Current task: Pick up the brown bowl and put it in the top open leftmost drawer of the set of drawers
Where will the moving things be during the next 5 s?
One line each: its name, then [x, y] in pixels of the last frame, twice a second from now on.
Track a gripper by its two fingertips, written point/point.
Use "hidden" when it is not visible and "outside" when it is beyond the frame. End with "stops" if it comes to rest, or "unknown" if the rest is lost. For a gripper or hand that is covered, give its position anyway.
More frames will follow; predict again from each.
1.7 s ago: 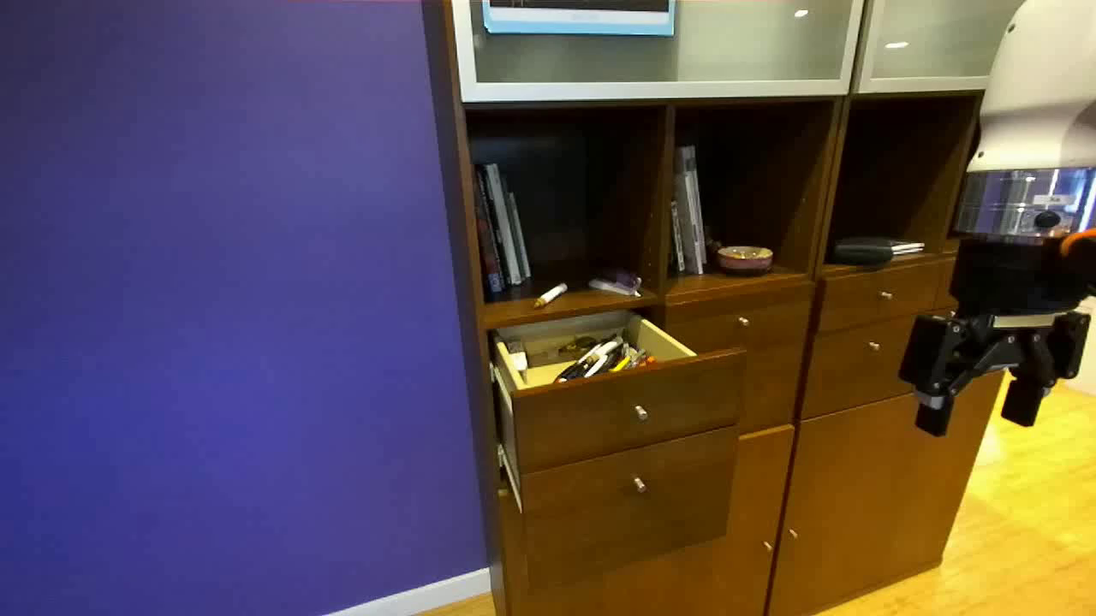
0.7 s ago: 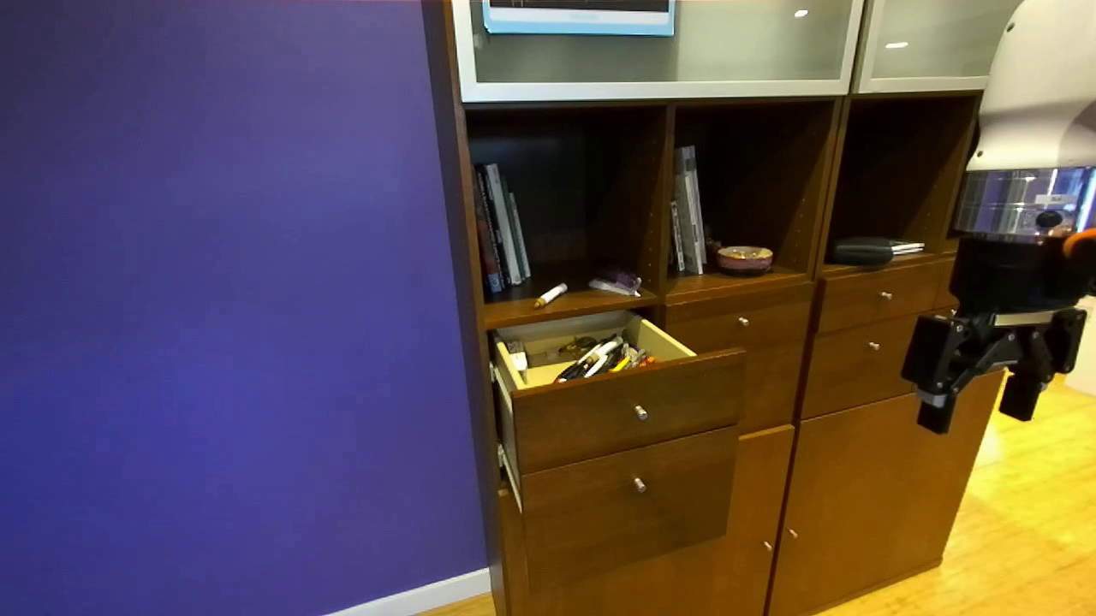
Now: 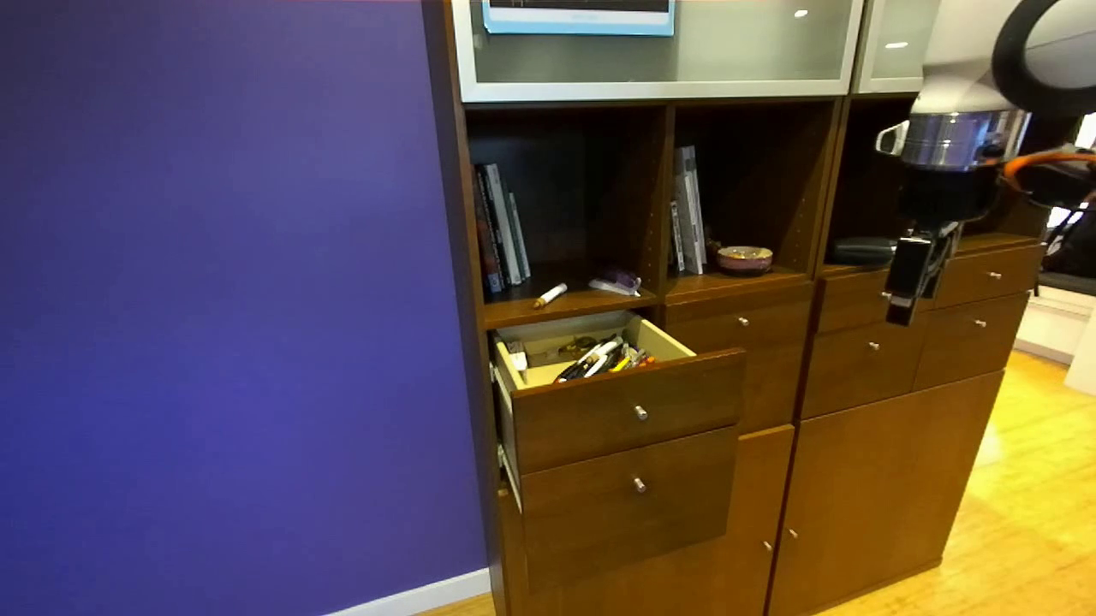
gripper: [923, 296]/[898, 321] [839, 262]/[826, 292] [819, 256]/[807, 286] [792, 258]/[780, 288] [766, 259]/[757, 289] [751, 248]/[743, 278] [747, 249]/[736, 275] [741, 252]/[727, 273] [743, 261]/[726, 277] stops

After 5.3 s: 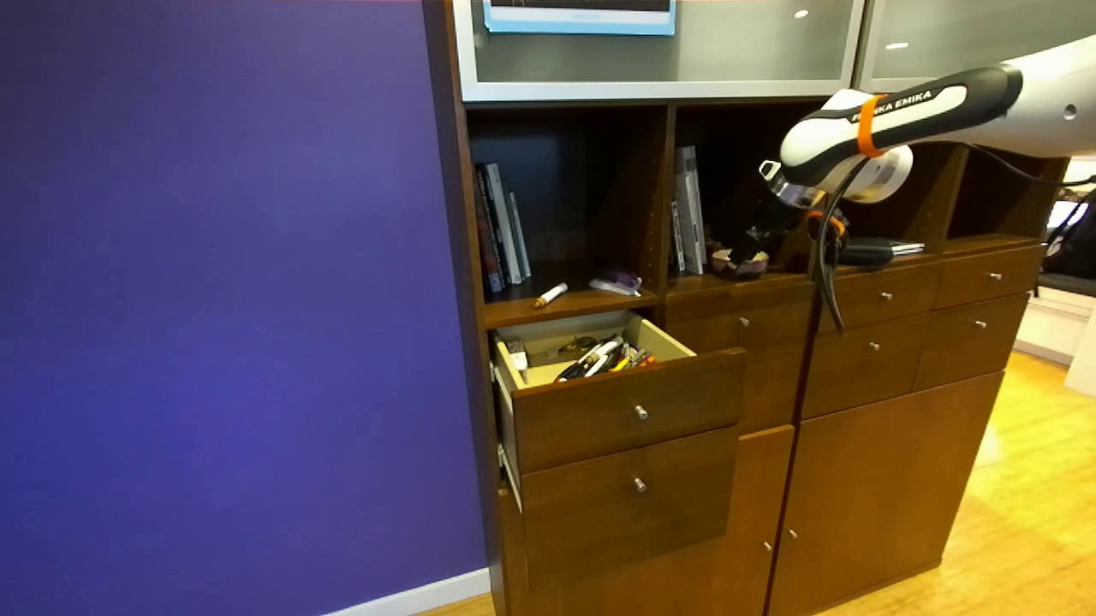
brown bowl: [740, 264] [740, 264] [739, 264] [736, 264] [736, 264] [735, 262] [737, 256] [741, 250] [737, 254] [708, 271] [686, 287]
gripper: [743, 266]/[727, 277] [742, 265]/[726, 277] [734, 267]/[725, 275] [732, 268]/[729, 271] [734, 271]/[729, 277] [731, 265]/[728, 267] [723, 265]/[721, 267] [736, 252]/[735, 256] [749, 252]/[750, 256] [710, 280]/[714, 285] [712, 286]/[716, 291]

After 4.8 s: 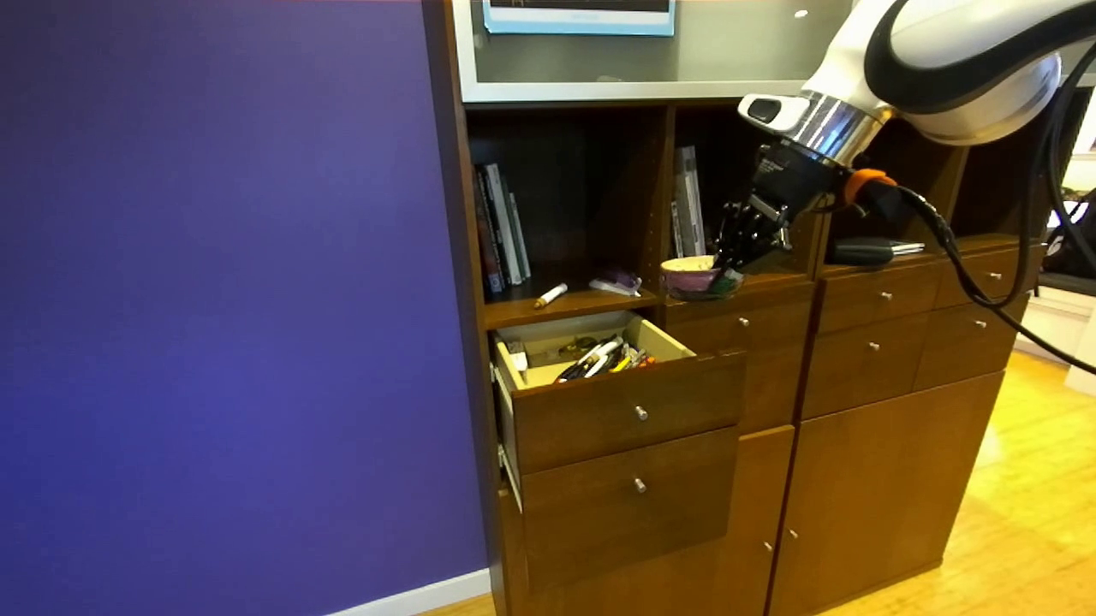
brown bowl: [700, 277] [663, 303] [614, 330] [582, 341] [572, 351] [565, 352] [557, 353] stops
gripper: [712, 284]/[716, 290] [686, 309]/[691, 314] [633, 345]/[639, 349] [603, 350]/[609, 354] [592, 357]/[597, 361] [579, 355]/[583, 359] [564, 359]/[568, 364] [566, 360]/[570, 366] [557, 340]/[571, 362] [556, 324]/[581, 352] [575, 269]/[595, 294]

